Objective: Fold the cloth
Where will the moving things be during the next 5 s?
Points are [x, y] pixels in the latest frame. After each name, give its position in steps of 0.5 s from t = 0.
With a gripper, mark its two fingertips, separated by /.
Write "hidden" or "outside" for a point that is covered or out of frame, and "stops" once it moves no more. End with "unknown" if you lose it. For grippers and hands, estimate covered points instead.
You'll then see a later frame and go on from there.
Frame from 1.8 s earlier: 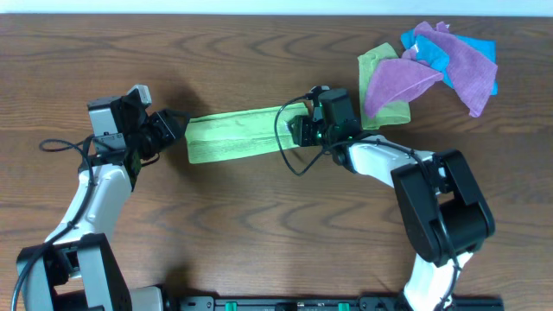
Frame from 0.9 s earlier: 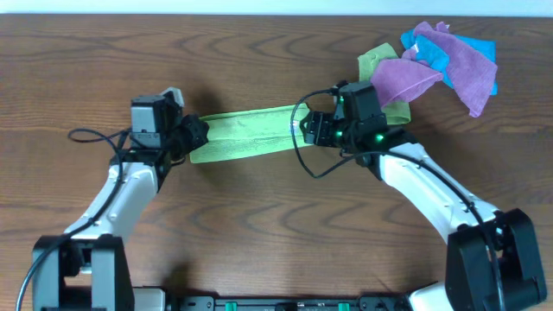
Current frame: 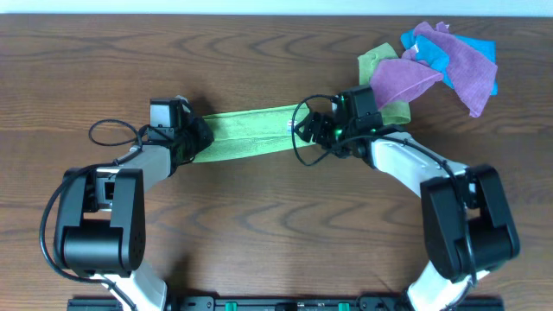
light green cloth: [249, 133] [249, 133] [247, 133] [245, 130] [238, 131] [232, 132] [225, 133] [221, 135] stops
robot's left gripper: [210, 133]/[210, 133] [210, 134]/[210, 134] [210, 134]/[210, 134] [210, 133]/[211, 133] [212, 127]/[212, 127] [215, 124]/[216, 123] [194, 111]/[194, 110] [170, 113]/[171, 113] [170, 113]/[171, 113] [168, 104]/[169, 104] [155, 105]/[157, 103]
robot's right gripper: [296, 128]/[319, 141] [290, 124]/[308, 135] [288, 126]/[288, 126] [284, 117]/[284, 117] [259, 123]/[259, 123] [241, 116]/[241, 116] [229, 121]/[229, 121] [216, 130]/[216, 130] [209, 134]/[217, 129] [190, 149]/[201, 141] [188, 151]/[209, 136]

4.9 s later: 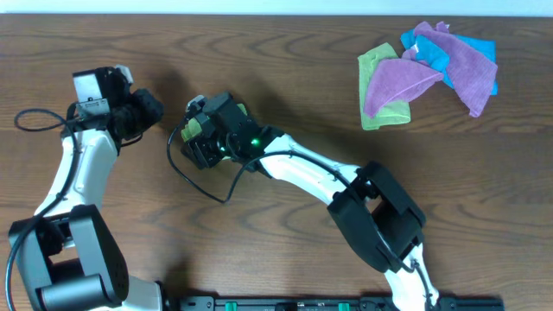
robot's left gripper: [159, 106]/[161, 104] [152, 103]/[154, 101] [153, 103]/[154, 102] [153, 103]/[154, 102] [153, 103]/[154, 102] [153, 103]/[154, 102] [152, 103]/[155, 101] [156, 105]/[163, 99] [163, 117]/[171, 108] [174, 127]/[198, 105] [176, 145]/[200, 121]
robot's right gripper: [183, 151]/[203, 137] [200, 142]/[217, 131] [197, 146]/[211, 136] [201, 146]/[207, 142] [204, 146]/[206, 146] [186, 154]/[194, 147] [190, 162]/[208, 149] [245, 139]/[278, 120] [332, 140]/[370, 124] [354, 190]/[394, 178] [354, 197]/[394, 190]

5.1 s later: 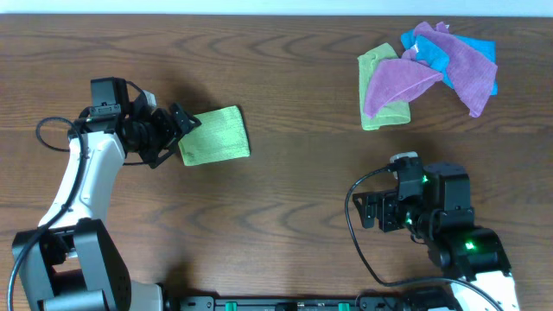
light green cloth: [213, 136] [213, 136] [213, 136] [215, 134] [216, 134] [198, 91] [174, 39] [165, 45] [162, 58] [161, 62] [160, 65]
robot's left gripper: [176, 147]/[200, 123] [186, 166]/[205, 141] [190, 170]/[205, 143] [196, 160]/[213, 136] [205, 145]/[206, 143] [200, 107]/[200, 106] [167, 30]/[167, 30] [158, 41]/[158, 40] [156, 67]/[156, 66] [142, 83]/[151, 68] [128, 87]/[146, 60]

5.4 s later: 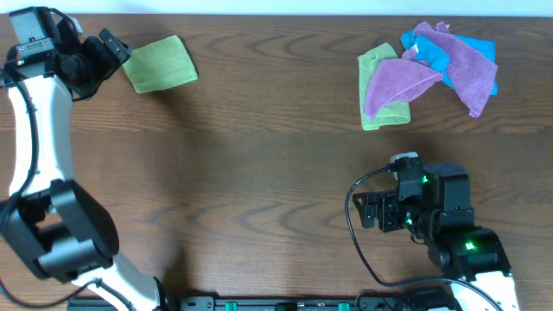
robot's left gripper: [104, 74]/[131, 48] [90, 65]/[122, 40] [113, 124]/[151, 105] [137, 168]/[176, 161] [152, 203]/[192, 203] [150, 216]/[191, 217] [153, 218]/[194, 222] stops
robot's right gripper: [355, 197]/[394, 190] [355, 197]/[394, 190] [355, 197]/[394, 190] [355, 197]/[394, 191] [355, 197]/[394, 191] [355, 197]/[394, 191] [355, 197]/[394, 191] [355, 197]/[394, 191] [355, 197]/[394, 191] [355, 198]/[394, 192] [372, 209]/[414, 206]

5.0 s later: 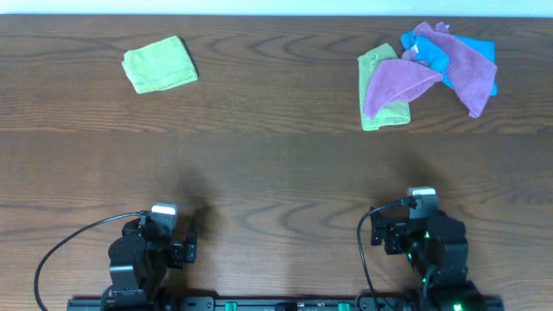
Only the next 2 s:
robot's right gripper: [372, 209]/[414, 206] [383, 211]/[426, 209] stops

